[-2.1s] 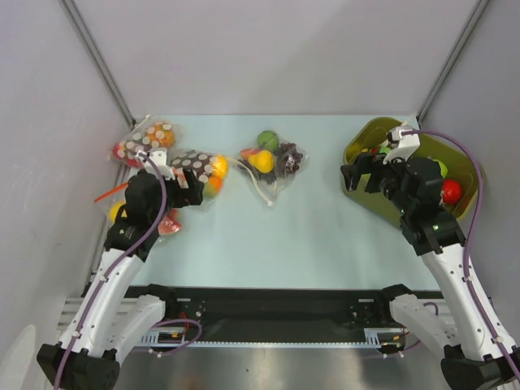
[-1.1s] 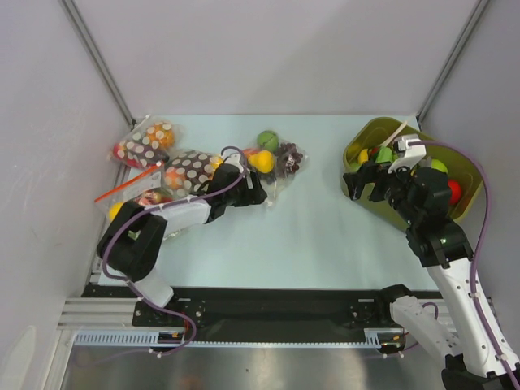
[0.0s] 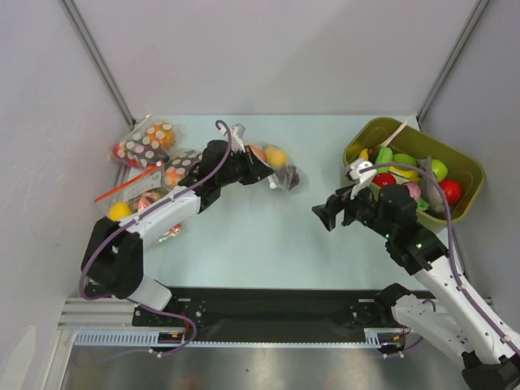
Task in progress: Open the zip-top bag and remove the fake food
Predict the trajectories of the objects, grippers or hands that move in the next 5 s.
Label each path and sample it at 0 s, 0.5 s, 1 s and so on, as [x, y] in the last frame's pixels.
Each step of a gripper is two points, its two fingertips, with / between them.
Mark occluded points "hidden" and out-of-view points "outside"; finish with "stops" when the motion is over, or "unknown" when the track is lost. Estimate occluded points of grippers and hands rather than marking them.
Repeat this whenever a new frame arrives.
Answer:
clear polka-dot zip-top bag of fake fruit: [275, 166] [265, 178] [262, 191] [261, 203] [272, 209] [291, 218] [295, 226] [296, 231] [296, 231] [300, 228] [305, 224]
robot's left gripper: [273, 172]/[273, 172] [270, 179]/[270, 179] [265, 188]/[265, 188] [268, 198]/[268, 198] [256, 195]/[270, 197] [259, 174]/[274, 193] [287, 184]/[300, 208] [289, 183]/[301, 205] [299, 195]/[301, 200] [299, 197]/[300, 198] [297, 197]/[298, 198]
robot's right gripper: [313, 207]/[334, 191] [278, 226]/[297, 202] [269, 213]/[289, 192] [265, 209]/[277, 196] [278, 198]/[278, 198] [290, 195]/[290, 195] [292, 202]/[292, 202] [291, 206]/[291, 206] [292, 206]/[292, 206] [299, 201]/[299, 201] [306, 196]/[306, 196]

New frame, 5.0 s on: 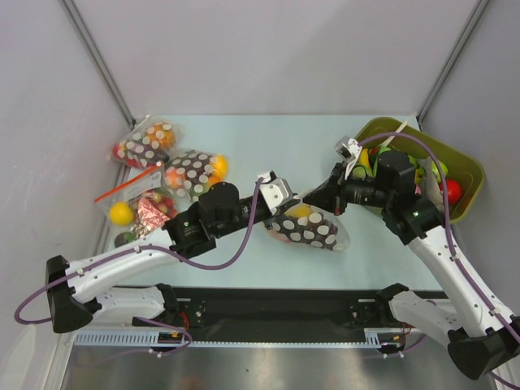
clear polka-dot zip-top bag of fake fruit: [305, 224] [293, 213] [285, 213] [292, 207] [300, 202] [305, 208] [302, 214] [302, 215] [304, 216] [306, 218] [308, 221]
dark fake grape bunch: hidden [280, 223] [274, 222] [284, 213] [295, 206] [302, 211] [302, 214] [301, 214] [303, 218] [310, 225] [317, 232]
robot's left gripper: [298, 197]/[298, 198] [273, 204]/[274, 205] [253, 212]/[254, 212] [246, 214]/[247, 215] [271, 224]/[271, 224] [285, 221]/[285, 222] [287, 225]/[288, 226] [288, 224]/[288, 225] [292, 232]/[292, 232] [298, 251]/[299, 252] [300, 249]/[300, 250]
robot's right gripper: [305, 197]/[305, 197] [308, 186]/[308, 186] [303, 176]/[303, 176] [305, 164]/[305, 164] [311, 162]/[322, 160] [313, 175]/[328, 173] [305, 195]/[320, 194] [312, 204]/[316, 203] [316, 206]/[320, 206] [323, 232]/[335, 235] [325, 245]/[337, 249]

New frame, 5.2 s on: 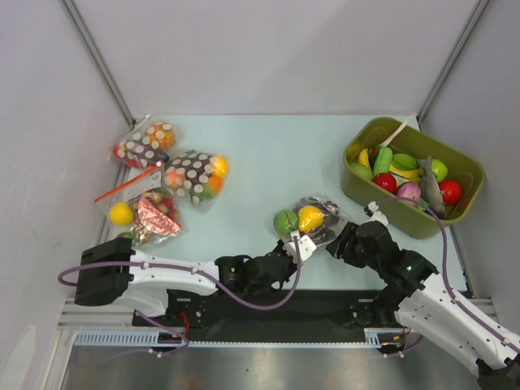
robot's left gripper: [301, 252]/[301, 253] [299, 266]/[300, 268] [311, 236]/[326, 256] [323, 249]/[334, 270] [324, 255]/[328, 261] [307, 240]/[307, 240] [301, 233]/[301, 233] [299, 232]/[299, 232] stops
robot's right gripper: [327, 247]/[340, 252] [328, 243]/[341, 248] [333, 244]/[345, 249] [342, 243]/[355, 249] [345, 236]/[358, 243] [343, 235]/[357, 242] [338, 235]/[350, 242] [337, 235]/[351, 241] [331, 237]/[346, 241] stops

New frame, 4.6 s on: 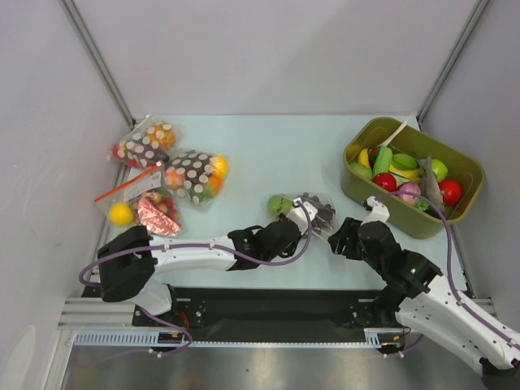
robot's left gripper: [297, 232]/[297, 232] [297, 231]/[297, 231] [296, 233]/[296, 233] [296, 235]/[296, 235] [296, 235]/[296, 235] [293, 233]/[303, 246] [308, 219]/[319, 238] [307, 228]/[317, 244] [313, 230]/[317, 236] [310, 229]/[310, 229] [302, 210]/[302, 210]
robot's right gripper: [329, 239]/[344, 241] [331, 242]/[346, 243] [333, 240]/[349, 242] [324, 238]/[337, 239] [323, 244]/[334, 244] [328, 244]/[328, 244] [327, 240]/[327, 240] [327, 240]/[327, 240] [326, 240]/[326, 240] [325, 223]/[325, 223] [320, 193]/[328, 193]

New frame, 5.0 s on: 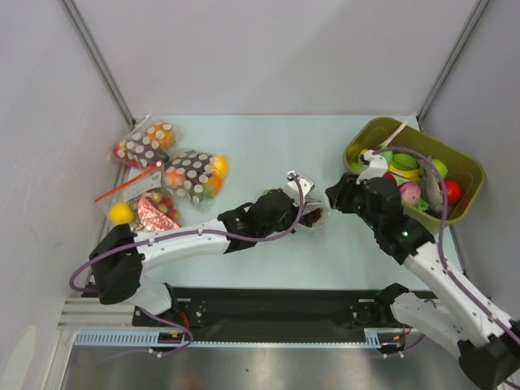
clear polka-dot zip-top bag of fake fruit: [296, 210] [296, 210] [296, 210] [291, 211] [285, 213] [282, 215] [280, 222] [268, 228] [269, 230] [268, 235] [269, 236]
dark fake grape bunch: [306, 220] [305, 219] [305, 219] [302, 220] [297, 221] [294, 220] [290, 226] [279, 235] [280, 239] [283, 246] [282, 248]
robot's left gripper: [302, 210]/[302, 210] [305, 207]/[305, 207] [305, 207]/[305, 207] [291, 197]/[291, 197] [269, 191]/[269, 191] [261, 192]/[261, 192] [271, 193]/[271, 193] [274, 195]/[274, 195] [278, 199]/[278, 199] [275, 209]/[275, 209] [279, 212]/[279, 212]
robot's right gripper: [327, 189]/[339, 190] [329, 214]/[341, 216] [317, 221]/[329, 224] [315, 221]/[315, 221] [328, 204]/[329, 204] [325, 200]/[331, 201] [325, 185]/[335, 183] [283, 223]/[291, 218] [278, 239]/[286, 234] [281, 247]/[291, 244] [275, 251]/[289, 247]

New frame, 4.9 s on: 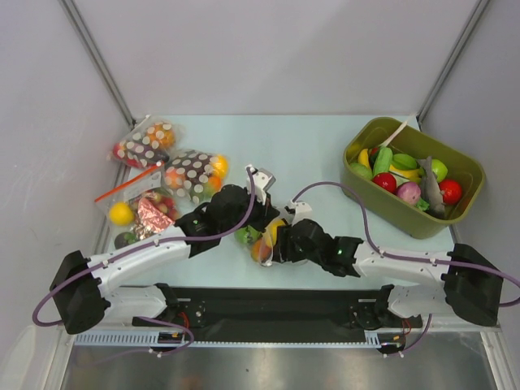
dark fake grape bunch: [282, 248] [282, 246] [279, 242] [280, 239] [289, 230] [326, 194] [367, 155] [375, 156] [375, 161] stops
robot's left gripper: [279, 212]/[279, 212] [280, 213]/[280, 213] [279, 215]/[279, 215] [271, 212]/[271, 212] [268, 211]/[268, 211] [264, 209]/[264, 209] stops
robot's right gripper: [274, 250]/[288, 246] [273, 252]/[291, 248] [275, 245]/[277, 245] [280, 235]/[280, 235] [297, 228]/[297, 228] [321, 197]/[321, 197] [381, 150]/[381, 150] [383, 144]/[386, 145] [376, 136]/[396, 140] [311, 180]/[324, 175] [280, 244]/[288, 237]

